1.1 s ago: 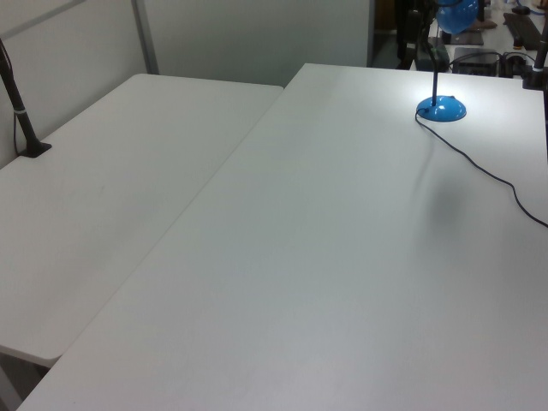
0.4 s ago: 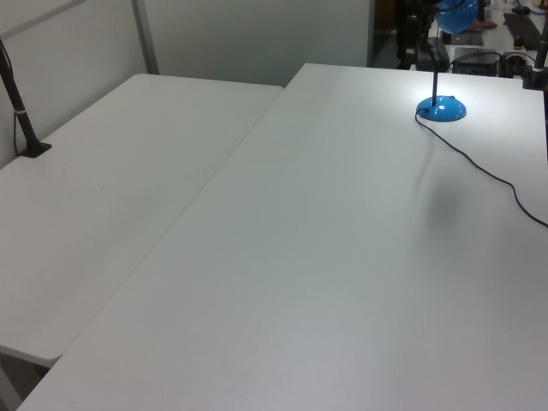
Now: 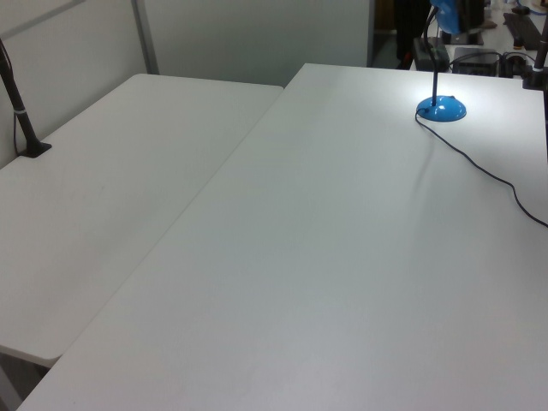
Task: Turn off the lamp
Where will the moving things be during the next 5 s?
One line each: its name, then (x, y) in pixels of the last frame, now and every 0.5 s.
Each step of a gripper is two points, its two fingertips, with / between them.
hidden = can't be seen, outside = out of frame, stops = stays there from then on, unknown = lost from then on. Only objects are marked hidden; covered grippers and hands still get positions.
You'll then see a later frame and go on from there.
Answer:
gripper: (465, 30)/(473, 43) (521, 33)/(528, 39) (540, 71)/(540, 71) (512, 72)/(512, 72) (461, 83)/(461, 83) (454, 94)/(454, 94) (451, 94)/(451, 94) (450, 94)/(450, 94) (455, 96)/(454, 96) (472, 103)/(472, 103) (511, 86)/(511, 86)

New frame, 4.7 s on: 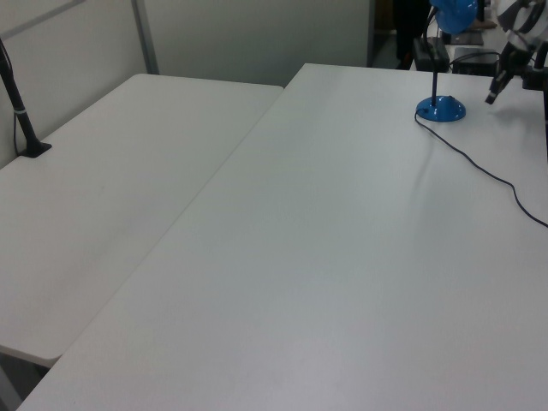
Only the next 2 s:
gripper: (492, 102)/(492, 102) (519, 63)/(519, 63) (504, 7)/(503, 7) (474, 6)/(470, 8) (437, 21)/(431, 32)

